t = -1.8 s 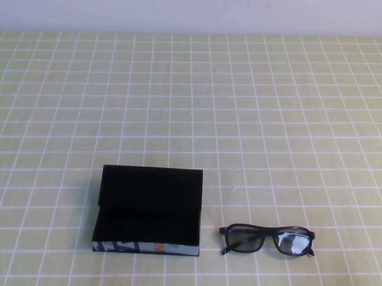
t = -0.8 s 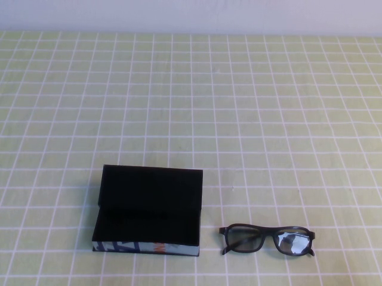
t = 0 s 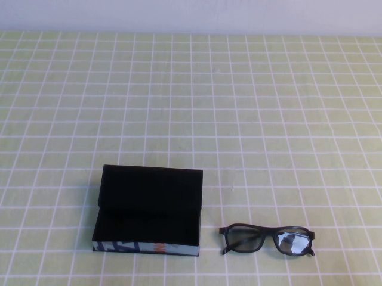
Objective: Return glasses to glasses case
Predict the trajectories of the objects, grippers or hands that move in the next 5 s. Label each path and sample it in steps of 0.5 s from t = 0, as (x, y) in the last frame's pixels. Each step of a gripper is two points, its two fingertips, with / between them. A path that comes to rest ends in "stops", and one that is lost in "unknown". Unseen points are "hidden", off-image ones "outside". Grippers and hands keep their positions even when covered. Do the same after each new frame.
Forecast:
black-framed glasses: (267, 240) (267, 240) (267, 240) (267, 240) (267, 240) (267, 240) (267, 239) (266, 231) (267, 224) (270, 225) (273, 226)
robot's right gripper: outside outside outside (370, 241)/(370, 241) (297, 229)/(297, 229) (275, 229)/(276, 216) (267, 236)/(265, 212) (266, 239)/(263, 216) (266, 238)/(263, 219) (264, 232)/(262, 219) (270, 231)/(270, 227)

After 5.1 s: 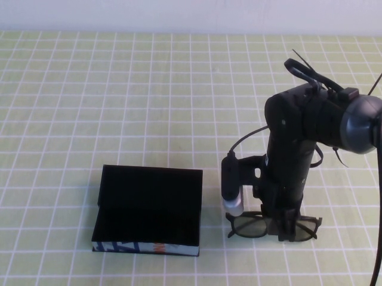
black-framed glasses: (273, 226) (184, 206) (150, 229) (148, 225) (148, 225) (148, 227) (150, 225) stops
robot's right gripper: (273, 232)/(272, 228) (184, 209)/(183, 204) (149, 233)/(148, 228) (146, 226)/(146, 221) (147, 226)/(147, 222) (149, 231)/(149, 227) (148, 231)/(149, 212) (145, 206)/(148, 187) (193, 134)/(194, 134) (195, 129)/(195, 129) (192, 135)/(192, 135)

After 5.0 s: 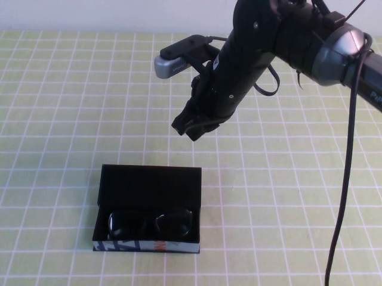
black glasses case: (148, 209) (148, 209) (148, 209) (148, 209) (148, 209) (148, 209) (148, 209) (148, 209) (148, 209) (148, 217) (147, 226)
robot's left gripper: outside (4, 220)/(4, 220) (122, 251)/(122, 251) (146, 256)/(146, 256) (164, 265)/(164, 265) (158, 268)/(158, 268) (156, 265)/(156, 265) (156, 264)/(156, 264) (155, 262)/(155, 262) (155, 260)/(155, 260) (151, 260)/(151, 260)
robot's right gripper: (192, 135)/(192, 135) (191, 125)/(191, 125) (194, 124)/(194, 124) (177, 126)/(177, 126) (175, 133)/(175, 133) (173, 140)/(173, 140) (170, 153)/(170, 153) (168, 159)/(168, 159) (163, 169)/(163, 169) (150, 188)/(150, 188) (169, 211)/(169, 211)

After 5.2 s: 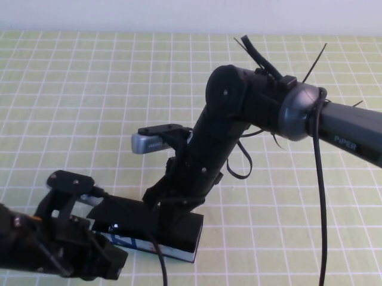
robot's left gripper: (139, 262)/(139, 262) (88, 240)/(88, 240) outside outside (19, 250)/(19, 250) (20, 251)/(20, 251) (20, 251)/(20, 251) (20, 251)/(20, 251) (20, 251)/(20, 251) (20, 251)/(20, 251) outside
robot's right gripper: (165, 223)/(165, 223) (160, 239)/(160, 239) (159, 222)/(159, 222) (244, 184)/(244, 184) (355, 249)/(355, 249) (339, 257)/(339, 257) outside outside outside stops

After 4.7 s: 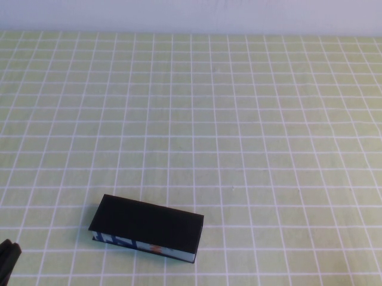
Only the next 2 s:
robot's left gripper: (20, 251)/(20, 251) outside outside stops

